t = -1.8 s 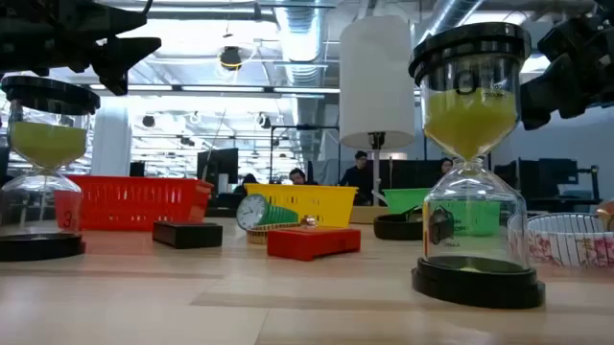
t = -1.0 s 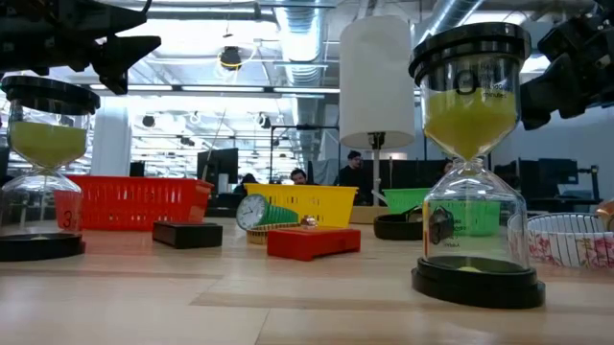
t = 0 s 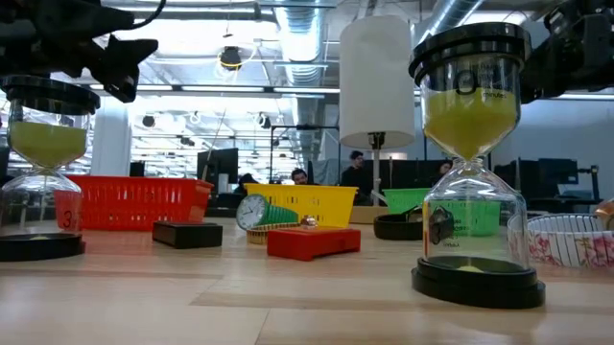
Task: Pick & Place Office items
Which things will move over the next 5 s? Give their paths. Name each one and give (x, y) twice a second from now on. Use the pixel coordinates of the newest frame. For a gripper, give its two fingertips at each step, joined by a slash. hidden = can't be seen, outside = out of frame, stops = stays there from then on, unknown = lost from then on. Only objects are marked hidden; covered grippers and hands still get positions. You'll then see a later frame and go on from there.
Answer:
small hourglass with yellow sand: (44, 170) (44, 170) (44, 170) (44, 170) (44, 170) (44, 170) (44, 170) (46, 169) (56, 163) (65, 158) (163, 131)
robot's left gripper: (159, 48)/(138, 25) (174, 26)/outside (196, 27)/outside (191, 24)/outside (152, 79)/(59, 24) (147, 99)/(51, 50) (125, 101)/(9, 48) (127, 137)/(19, 101) (127, 124)/(27, 87) (139, 103)/(71, 71) (200, 83)/(183, 68)

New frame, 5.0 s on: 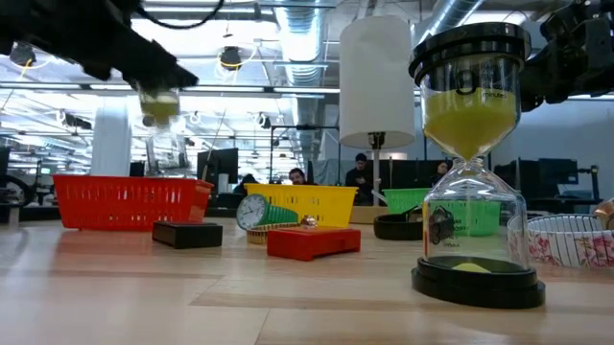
small hourglass with yellow sand: (163, 131) (170, 174) (174, 209) (174, 209) (175, 209) (173, 209) (176, 209) (176, 209) (177, 209) (179, 208) (184, 186)
red plastic basket: (132, 202) (140, 203) (147, 203) stops
robot's left gripper: (200, 83)/(183, 68) (212, 96)/(208, 90) (219, 128)/(210, 119) (224, 139)/(217, 133) (225, 134)/(218, 128) (257, 65)/(247, 57) (248, 139)/(220, 136) (207, 210)/(155, 217) (208, 226)/(152, 240) (208, 222)/(166, 234) (221, 199)/(186, 210)

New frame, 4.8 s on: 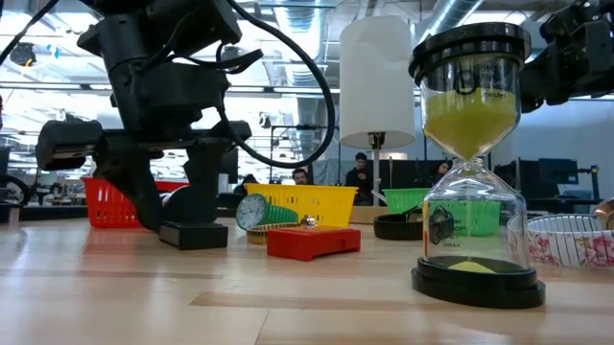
small hourglass with yellow sand: (180, 208) (190, 153) (200, 99) (184, 140) (179, 163) (184, 183) (189, 185) stops
robot's left gripper: (212, 220)/(172, 232) (239, 121)/(218, 121) (230, 85)/(237, 86) (203, 124)/(215, 119) (192, 152)/(205, 148) (198, 166)/(212, 161) (200, 164)/(218, 158) (202, 148)/(220, 140) (199, 153)/(215, 146) (192, 119)/(205, 112) (196, 154)/(208, 151)

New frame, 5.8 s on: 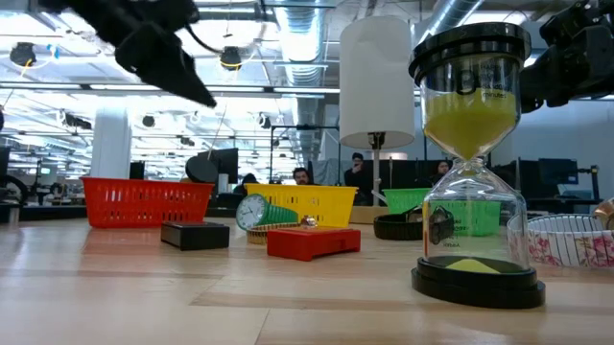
red plastic basket: (147, 203) (147, 203) (147, 203) (148, 203) (154, 203) (161, 203) (168, 203) stops
robot's left gripper: (215, 109)/(210, 110) (209, 166)/(187, 173) (206, 173)/(182, 181) (210, 176)/(190, 183) (212, 164)/(199, 169) (211, 137)/(211, 136) (197, 162)/(202, 158) (194, 167)/(200, 163) (205, 122)/(214, 117) (214, 87)/(215, 75) (281, 67)/(273, 55)
robot's right gripper: (482, 87)/(477, 92) (482, 87)/(477, 93) (482, 87)/(477, 93) (482, 87)/(477, 93) (482, 87)/(477, 93) (482, 87)/(477, 93) (482, 87)/(477, 93) (482, 87)/(477, 93) (482, 87)/(477, 93) (481, 72)/(476, 79) (465, 81)/(462, 86)

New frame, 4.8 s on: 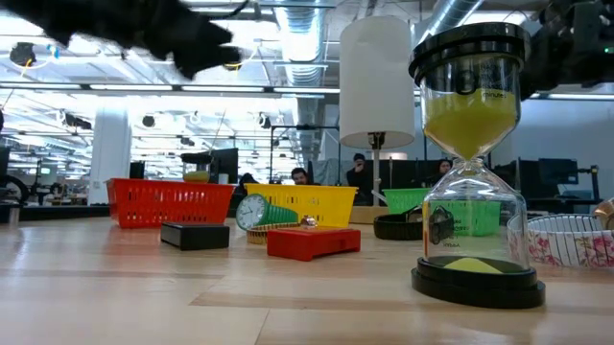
green cone-shaped clock: (266, 214) (266, 214) (266, 214) (264, 210) (275, 167) (292, 146) (288, 206) hidden hidden hidden hidden
robot's left gripper: (245, 55)/(238, 39) (293, 137)/(284, 134) (275, 192)/(259, 195) (252, 213)/(240, 215) (272, 147)/(268, 145) (296, 141)/(295, 141) (290, 183)/(288, 182) (297, 77)/(292, 69) (236, 79)/(232, 71) (235, 88)/(235, 82) (237, 85)/(237, 79)
robot's right gripper: (473, 64)/(469, 71) (457, 101)/(456, 106) (456, 107)/(455, 111) (456, 107)/(455, 111) (456, 106)/(455, 110) (454, 93)/(453, 98) (453, 91)/(452, 95) (452, 94)/(451, 100) (442, 96)/(443, 101) (439, 75)/(437, 81) (442, 34)/(426, 49)

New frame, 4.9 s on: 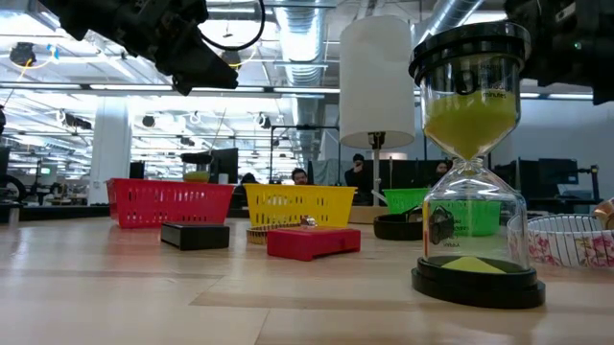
red rectangular box: (314, 242) (314, 242) (314, 242) (314, 242) (316, 242) (323, 241) (380, 167) hidden hidden hidden hidden
robot's right gripper: (447, 34)/(434, 48) (392, 64)/(371, 79) (357, 173)/(326, 178) (339, 192)/(296, 196) (334, 257)/(289, 252) (325, 256)/(296, 252) (377, 137)/(355, 142) (446, 178)/(434, 181) (433, 191)/(419, 190) (400, 133)/(389, 136) (415, 127)/(403, 131)

